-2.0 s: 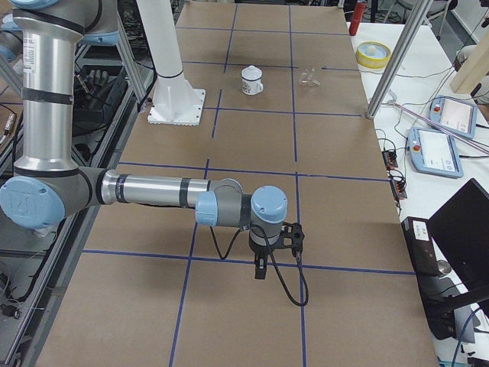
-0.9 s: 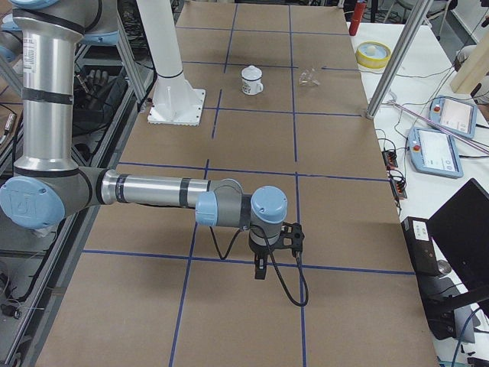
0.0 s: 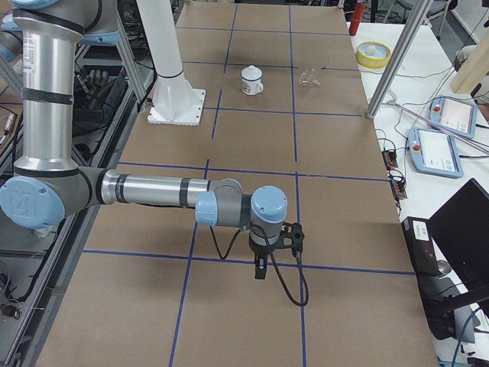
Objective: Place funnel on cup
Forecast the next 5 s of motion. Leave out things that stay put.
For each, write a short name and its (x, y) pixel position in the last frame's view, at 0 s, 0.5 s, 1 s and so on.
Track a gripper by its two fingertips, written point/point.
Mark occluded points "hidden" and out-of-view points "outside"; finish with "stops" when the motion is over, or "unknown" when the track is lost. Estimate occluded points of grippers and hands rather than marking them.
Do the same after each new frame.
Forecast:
white cup lid: (251, 72) (251, 72) (251, 72) (251, 72) (251, 72) (251, 72) (251, 72) (252, 72) (253, 70) (256, 64) (259, 57)
robot's left gripper: outside outside outside/(283, 2) (277, 15)/(276, 21) (267, 41)/(265, 48) (256, 59)/(254, 66) (250, 66)/(249, 75) (250, 69)/(249, 75) (251, 68)/(251, 71) (255, 57)/(255, 61) (258, 52)/(258, 56)

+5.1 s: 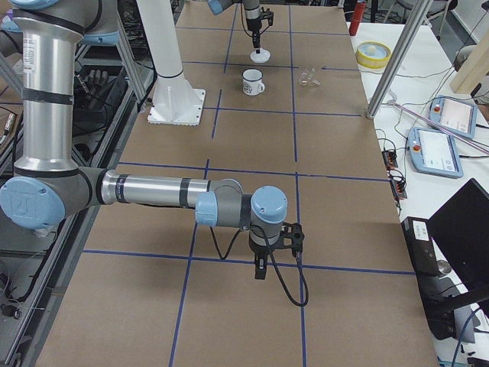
white cup lid: (260, 55) (261, 61) (262, 67) stops
clear glass funnel: (308, 78) (308, 78) (308, 78) (308, 78) (308, 78) (308, 78) (308, 78) (308, 78) (308, 76) (305, 59) (289, 52)
robot's left gripper: (258, 53)/(257, 56) (259, 60)/(258, 63) (260, 66)/(259, 70) (261, 63)/(259, 71) (274, 56)/(274, 63) (290, 63)/(297, 67) (305, 73)/(316, 73) (308, 76)/(319, 76) (314, 77)/(316, 77) (315, 63)/(316, 63) (292, 38)/(293, 39)

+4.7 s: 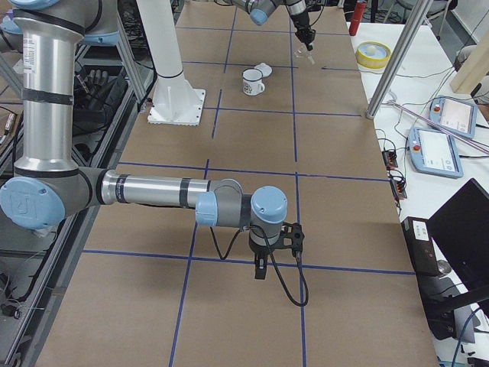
clear glass funnel: (304, 53) (281, 52) (258, 51) (248, 59) (248, 64) (249, 68) stops
robot's left gripper: (308, 53)/(309, 53) (280, 39)/(281, 39) (251, 58)/(252, 58) (249, 66)/(249, 67) (250, 71)/(250, 72) (251, 74)/(252, 76) (252, 68)/(255, 78) (264, 53)/(266, 62) (291, 18)/(290, 28) outside/(296, 1) outside

